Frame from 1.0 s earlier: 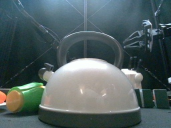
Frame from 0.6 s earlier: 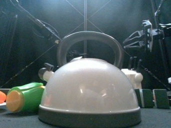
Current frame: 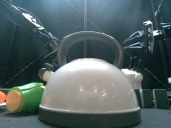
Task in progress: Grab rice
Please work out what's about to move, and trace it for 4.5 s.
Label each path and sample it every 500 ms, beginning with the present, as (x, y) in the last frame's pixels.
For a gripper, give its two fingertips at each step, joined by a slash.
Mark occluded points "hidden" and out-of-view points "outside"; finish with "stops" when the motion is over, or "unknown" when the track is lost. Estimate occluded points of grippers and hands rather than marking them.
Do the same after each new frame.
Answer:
robot's left gripper: (65, 69)/(72, 66) (57, 60)/(61, 56) (48, 53)/(49, 48) (47, 50)/(46, 44) (46, 52)/(45, 45) (45, 52)/(44, 46) (44, 52)/(43, 45) (42, 52)/(41, 45) (42, 53)/(41, 46) (42, 53)/(41, 47)
robot's right gripper: (125, 38)/(127, 47) (114, 30)/(116, 40) (106, 24)/(109, 36) (101, 34)/(107, 45) (101, 45)/(109, 54) (95, 53)/(105, 60) (87, 67)/(100, 72) (84, 81)/(99, 84) (80, 91)/(97, 92) (79, 93)/(95, 94)

